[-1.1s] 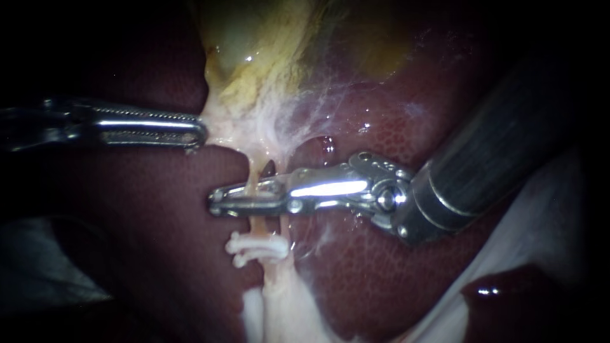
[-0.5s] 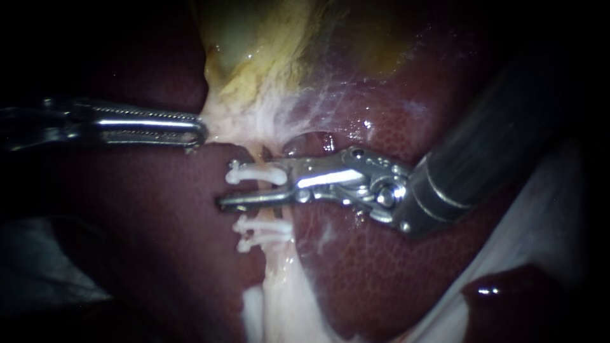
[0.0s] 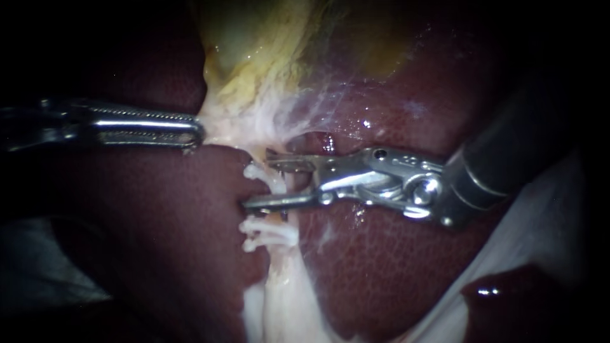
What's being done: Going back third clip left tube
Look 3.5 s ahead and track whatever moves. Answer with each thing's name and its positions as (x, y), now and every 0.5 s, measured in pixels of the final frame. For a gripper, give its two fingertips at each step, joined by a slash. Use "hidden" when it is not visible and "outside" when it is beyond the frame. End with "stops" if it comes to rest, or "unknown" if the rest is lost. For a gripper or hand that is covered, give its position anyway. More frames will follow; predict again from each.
white surgical clip: (266, 177) (263, 188) (235, 195) (245, 183) (248, 182) (248, 182) (250, 182) (263, 188)
pair of white surgical clips: (268, 232) (271, 243) (257, 246) (260, 238) (259, 236) (259, 237) (260, 237) (269, 245)
left gripper: (203, 126)/(200, 139) (204, 127)/(201, 140) (204, 127)/(201, 140) (205, 126)/(202, 139) (202, 126)/(199, 140) (201, 126)/(198, 140) (204, 126)/(201, 139) (228, 124)/(225, 137)
right gripper: (257, 160)/(244, 205) (239, 175)/(233, 228) (209, 186)/(203, 238) (211, 158)/(205, 210) (268, 162)/(265, 218) (327, 167)/(328, 229) (367, 166)/(368, 231) (380, 165)/(381, 230)

